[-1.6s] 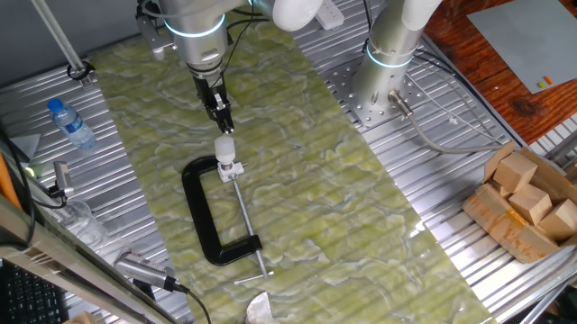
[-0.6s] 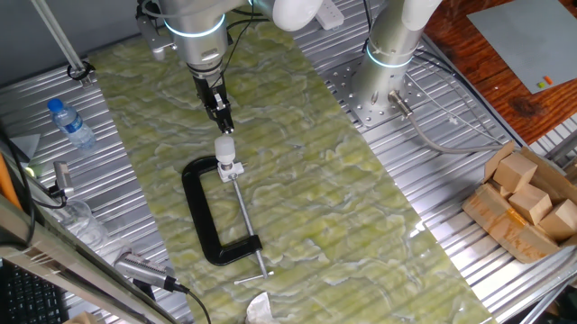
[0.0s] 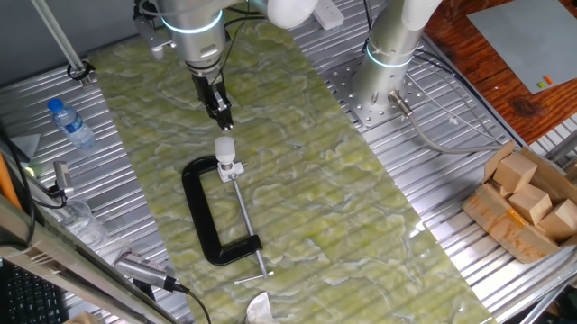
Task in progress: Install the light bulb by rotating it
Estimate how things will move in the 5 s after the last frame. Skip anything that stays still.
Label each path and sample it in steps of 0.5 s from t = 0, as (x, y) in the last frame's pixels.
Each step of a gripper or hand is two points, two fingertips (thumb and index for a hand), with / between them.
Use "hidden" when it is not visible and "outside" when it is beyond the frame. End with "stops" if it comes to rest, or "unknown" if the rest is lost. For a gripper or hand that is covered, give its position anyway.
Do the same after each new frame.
black robot gripper: (225, 131)/(228, 127) (223, 128)/(227, 125) (221, 126)/(225, 123) (220, 125)/(225, 122) (220, 125)/(225, 122) (220, 125)/(225, 122) (220, 124)/(225, 122) (221, 121)/(225, 119) (222, 112)/(226, 110) (219, 105)/(223, 105) (215, 107)/(226, 107)

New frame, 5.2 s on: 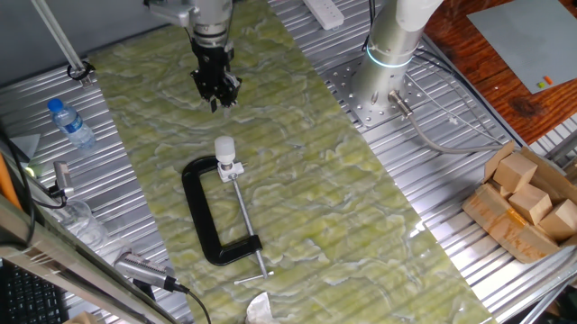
black robot gripper: (214, 112)/(228, 112) (213, 117)/(231, 118) (213, 124)/(235, 124) (210, 129)/(235, 130) (206, 134)/(234, 136) (210, 143)/(234, 143) (209, 144)/(234, 147) (213, 148)/(232, 148) stops

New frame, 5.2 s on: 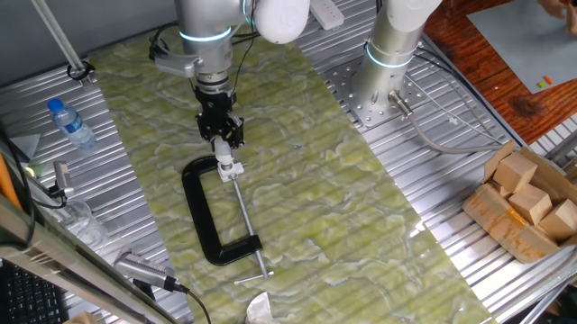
human hand on the left: (561, 17)/(547, 11) (564, 22)/(552, 14) (570, 24)/(561, 15) (571, 16)/(561, 11) (572, 14)/(564, 9) outside outside outside (571, 15)/(563, 9) (566, 17)/(556, 10) (565, 18)/(552, 8)

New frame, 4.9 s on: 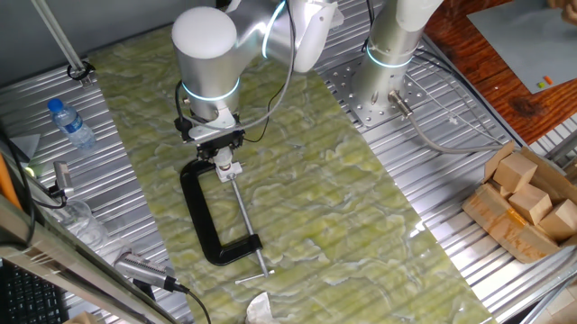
human hand on the left: (565, 17)/(552, 6) (565, 23)/(554, 14) (565, 24)/(553, 14) (564, 25)/(553, 16) (564, 27)/(553, 18) (564, 26)/(553, 18) (565, 25)/(555, 16) (567, 23)/(557, 15) (569, 21)/(559, 14) (569, 22)/(559, 14) outside

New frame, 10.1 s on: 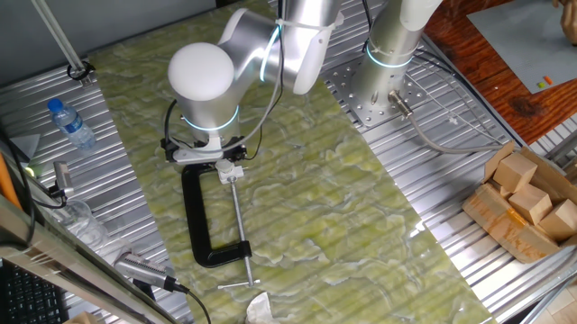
human hand on the left: (563, 9)/(554, 6) (563, 9)/(554, 6) (563, 9)/(554, 6) (555, 14)/(545, 11) (548, 19)/(537, 16) (557, 16)/(547, 10) (554, 18)/(543, 13) (554, 20)/(543, 15) (556, 15)/(545, 11) (559, 13)/(549, 8) (563, 17)/(552, 12)
human hand on the right: (569, 13)/(563, 24) (569, 13)/(563, 24) (567, 13)/(562, 24) (561, 18)/(555, 31) (555, 24)/(549, 37) (564, 21)/(559, 32) (571, 24)/(566, 33) (571, 25)/(567, 33) (572, 32)/(567, 41) (571, 44)/(567, 54) (571, 44)/(566, 54)

